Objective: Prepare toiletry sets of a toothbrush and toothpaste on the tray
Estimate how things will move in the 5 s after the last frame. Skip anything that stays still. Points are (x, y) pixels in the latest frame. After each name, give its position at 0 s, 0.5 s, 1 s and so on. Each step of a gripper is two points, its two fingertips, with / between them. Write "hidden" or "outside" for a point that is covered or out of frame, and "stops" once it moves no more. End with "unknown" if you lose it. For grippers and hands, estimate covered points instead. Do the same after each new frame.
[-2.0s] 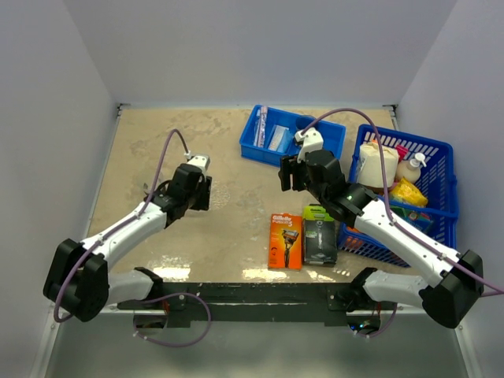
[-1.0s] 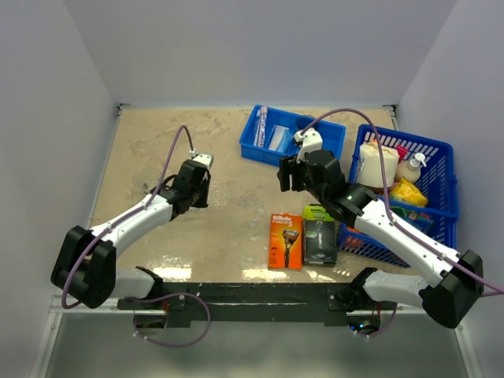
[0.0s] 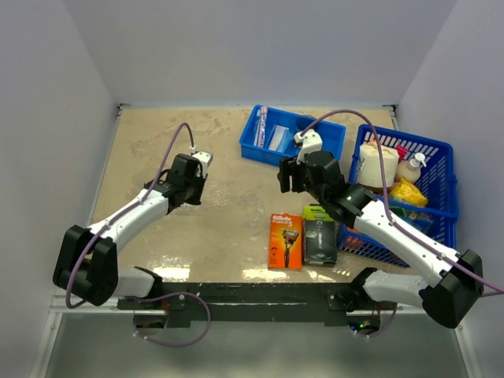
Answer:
robot's left gripper: (195, 194)/(199, 196) (193, 192)/(198, 194) (191, 192)/(196, 193) (190, 191)/(194, 193) (189, 191)/(195, 193) (186, 187)/(197, 191) (186, 178)/(199, 182) (177, 166)/(198, 172) stops
robot's right gripper: (279, 175)/(299, 169) (279, 175)/(299, 170) (279, 176)/(299, 170) (279, 176)/(299, 170) (279, 176)/(299, 170) (278, 176)/(299, 170) (279, 177)/(301, 171) (297, 145)/(322, 142) (290, 124)/(309, 119) (288, 130)/(304, 124) (289, 133)/(304, 127)

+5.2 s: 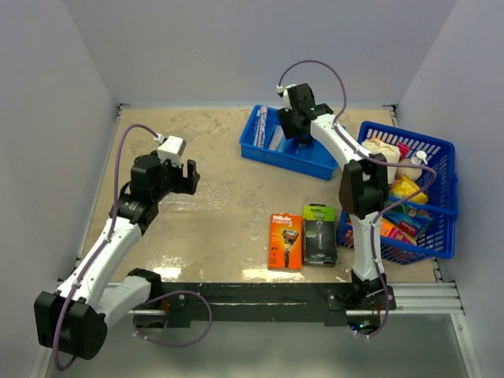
dark glass cup: (304, 136) (304, 138) (304, 139) (304, 139) (304, 131) (299, 126) (255, 147) (221, 180) (220, 190) (214, 191) (214, 194)
robot's left gripper: (177, 169)/(199, 175) (178, 170)/(200, 176) (178, 170)/(200, 176) (178, 170)/(200, 176) (179, 170)/(201, 177) (181, 170)/(202, 177) (170, 166)/(193, 171) (142, 164)/(169, 162) (128, 166)/(157, 161) (127, 166)/(156, 161) (122, 167)/(152, 160)
robot's right gripper: (290, 134)/(303, 129) (293, 132)/(300, 129) (296, 134)/(297, 133) (298, 134)/(299, 133) (303, 123)/(304, 123) (296, 117)/(297, 117) (251, 142)/(252, 141) (218, 176)/(219, 174) (215, 190)/(215, 189) (206, 189)/(207, 188) (205, 191)/(206, 190)

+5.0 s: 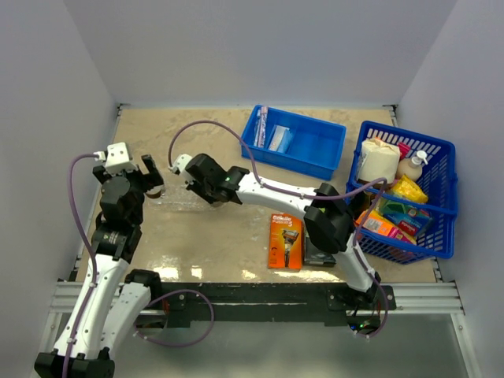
robot's left gripper: (122, 167)/(152, 160) (120, 167)/(150, 160) (120, 167)/(151, 160) (120, 167)/(151, 160) (120, 167)/(151, 160) (120, 167)/(151, 160) (122, 167)/(153, 160) (128, 166)/(159, 161) (133, 166)/(163, 162) (136, 165)/(165, 162) (138, 165)/(167, 163)
robot's right gripper: (206, 192)/(206, 191) (203, 190)/(204, 189) (202, 190)/(203, 189) (199, 191)/(202, 186) (193, 193)/(202, 180) (186, 184)/(199, 169) (211, 160)/(226, 150) (248, 142)/(264, 136) (269, 139)/(282, 136) (272, 141)/(284, 140) (274, 144)/(283, 143)

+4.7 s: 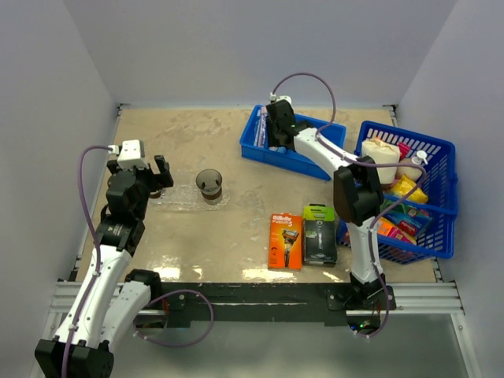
blue toothpaste tube: (285, 142) (285, 142) hidden hidden hidden hidden (279, 136) (271, 138) (258, 151) (246, 164) (246, 165)
robot's left gripper: (138, 165)/(167, 163) (138, 165)/(167, 163) (138, 165)/(168, 163) (139, 165)/(168, 163) (140, 165)/(169, 163) (140, 165)/(169, 163) (146, 164)/(174, 163) (183, 144)/(206, 148) (229, 139)/(245, 142) (234, 139)/(246, 140) (240, 141)/(241, 141)
robot's right gripper: (274, 141)/(284, 140) (275, 140)/(284, 140) (277, 143)/(286, 143) (279, 146)/(285, 145) (282, 146)/(282, 146) (282, 134)/(282, 134) (282, 132)/(282, 132) (280, 117)/(280, 117) (249, 156)/(249, 156) (244, 161)/(244, 161) (245, 163)/(246, 163)

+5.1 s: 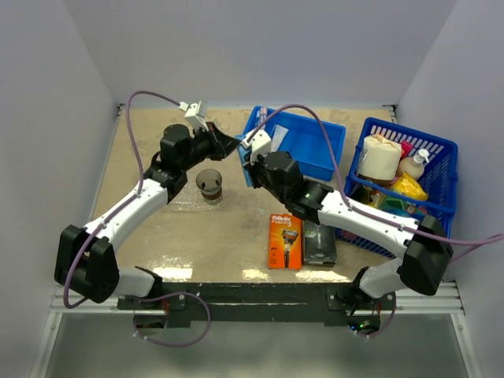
blue toothpaste tube: (247, 165) (247, 165) (243, 170) (239, 179) (242, 182) (243, 182) (243, 183) (208, 164) (181, 160) stops
robot's left gripper: (241, 141)/(241, 141) (245, 145)/(245, 145) (238, 151)/(238, 151) (238, 162)/(238, 162) (239, 163)/(239, 164) (240, 165)/(240, 165) (240, 166)/(241, 166) (205, 148)/(205, 148) (167, 142)/(167, 142) (174, 149)/(174, 149) (176, 153)/(176, 153)
robot's right gripper: (246, 163)/(246, 163) (241, 169)/(254, 162) (239, 174)/(254, 163) (237, 186)/(246, 173) (230, 193)/(236, 185) (233, 189)/(237, 184) (232, 191)/(239, 181) (257, 173)/(274, 160) (249, 176)/(268, 163) (194, 172)/(213, 156) (180, 186)/(193, 173)

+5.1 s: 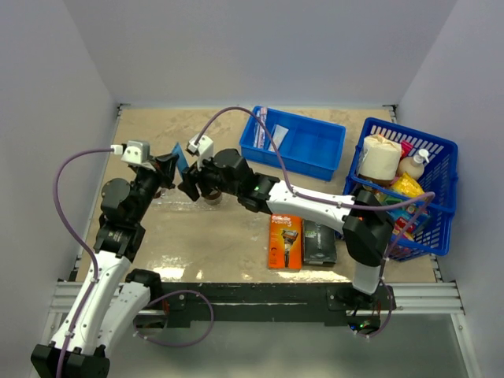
blue toothpaste tube: (182, 164) (185, 163) (189, 162) (202, 166) (210, 173) (210, 173) (210, 174) (200, 171) (184, 165) (170, 161) (165, 161)
robot's left gripper: (176, 153)/(176, 153) (177, 154)/(177, 154) (166, 157)/(190, 160) (172, 152)/(193, 155) (187, 160)/(203, 164) (196, 168)/(207, 171) (201, 166)/(207, 168) (205, 167)/(205, 167) (187, 157)/(187, 157) (164, 150)/(164, 150) (161, 150)/(161, 150)
robot's right gripper: (179, 186)/(191, 174) (182, 186)/(188, 179) (188, 183)/(193, 177) (206, 186)/(211, 179) (218, 192)/(223, 185) (219, 192)/(223, 185) (219, 193)/(224, 186) (221, 192)/(225, 185) (239, 186)/(255, 171) (280, 161)/(301, 152) (289, 169)/(310, 162)

